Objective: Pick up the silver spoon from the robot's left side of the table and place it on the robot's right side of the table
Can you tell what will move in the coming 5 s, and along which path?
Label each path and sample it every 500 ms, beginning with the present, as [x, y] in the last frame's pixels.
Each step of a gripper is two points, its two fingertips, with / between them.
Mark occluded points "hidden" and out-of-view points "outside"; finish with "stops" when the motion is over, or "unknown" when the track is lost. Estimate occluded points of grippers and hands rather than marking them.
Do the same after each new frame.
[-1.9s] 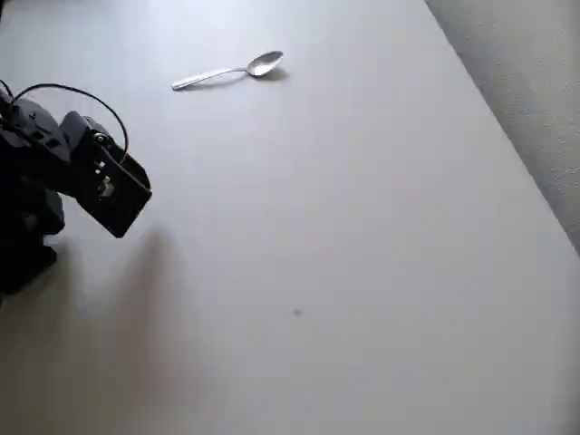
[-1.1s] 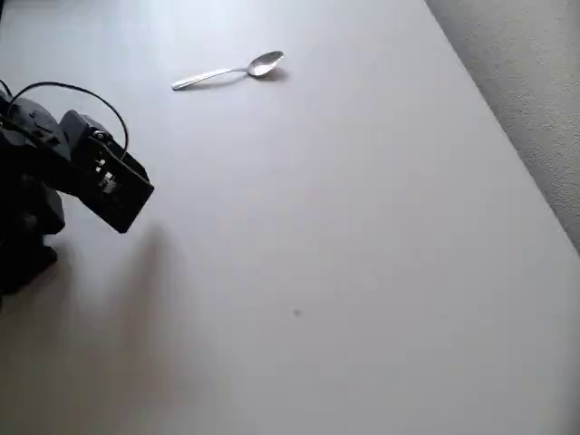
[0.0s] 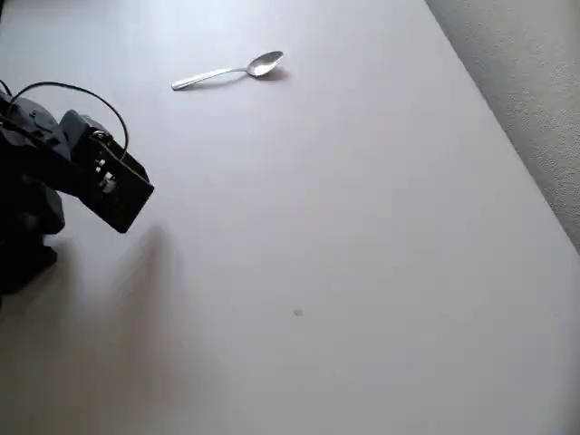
silver spoon: [233, 71] [233, 71] [233, 71] [233, 71] [233, 71] [233, 71] [233, 71] [233, 73] [235, 83] [238, 84] [242, 55]
black robot gripper: [144, 191]/[149, 186] [141, 189]/[147, 184] [108, 95]/[114, 93] [142, 85]/[147, 82] [177, 74]/[180, 71] [208, 71]/[211, 66] [226, 81]/[225, 66] [233, 89]/[232, 71] [234, 85]/[235, 77] [237, 86]/[239, 79] [240, 58]/[242, 53]

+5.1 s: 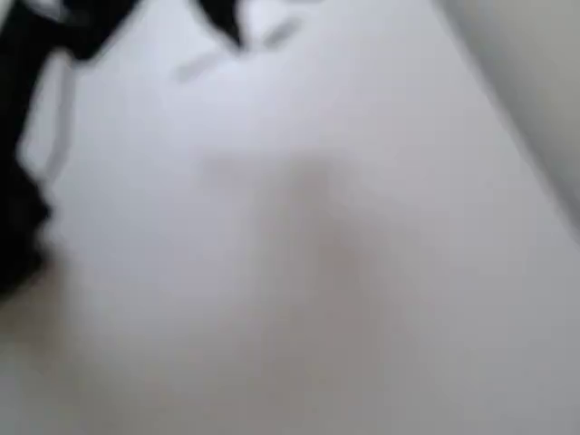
silver spoon: [243, 48] [216, 52] [241, 224] [266, 324] [270, 327] [275, 321] stops
black robot gripper: [240, 51]/[243, 46] [212, 56]/[217, 52] [238, 230]/[243, 225] [266, 330]/[271, 324] [266, 333]/[272, 324] [253, 336]/[267, 304] [204, 164]/[212, 123] [130, 135]/[137, 130] [136, 214]/[141, 209] stops

